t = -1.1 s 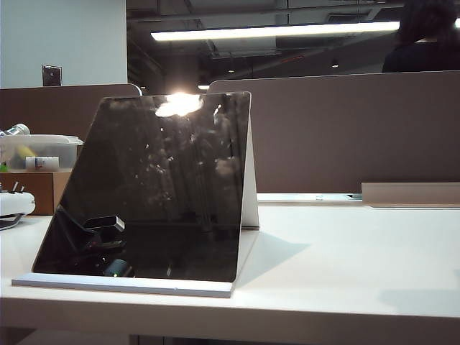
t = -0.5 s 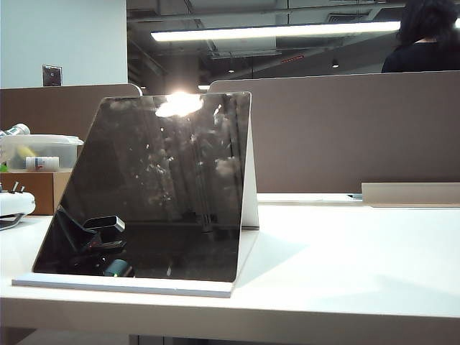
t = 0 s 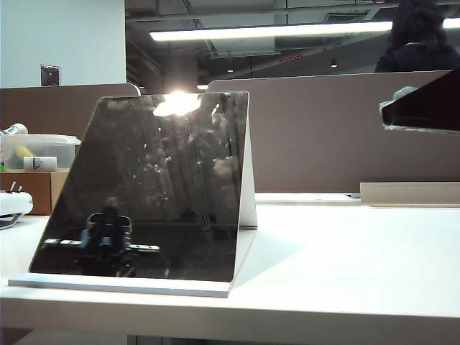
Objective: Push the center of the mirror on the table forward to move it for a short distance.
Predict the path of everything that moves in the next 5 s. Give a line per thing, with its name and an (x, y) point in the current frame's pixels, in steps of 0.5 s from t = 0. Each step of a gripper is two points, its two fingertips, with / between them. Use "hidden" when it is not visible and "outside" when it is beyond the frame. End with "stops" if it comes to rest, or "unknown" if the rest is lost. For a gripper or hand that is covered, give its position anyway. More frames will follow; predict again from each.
rectangular mirror with white stand: (152, 194) (152, 194) (155, 193) (161, 191) (176, 185) (200, 177) (212, 173) (218, 172) stops
robot's left gripper: outside (64, 16)/(64, 16) (141, 144)/(141, 144) (172, 169)/(172, 169) (185, 168)/(185, 168) (205, 173)/(205, 173) (221, 168)/(221, 168) (219, 177)/(219, 177) (257, 80)/(257, 80) outside outside
robot's right gripper: (383, 113)/(383, 113) (381, 115)/(381, 115) (381, 115)/(381, 115) (382, 116)/(382, 116) (422, 135)/(422, 135) (455, 149)/(455, 149) outside outside outside outside outside

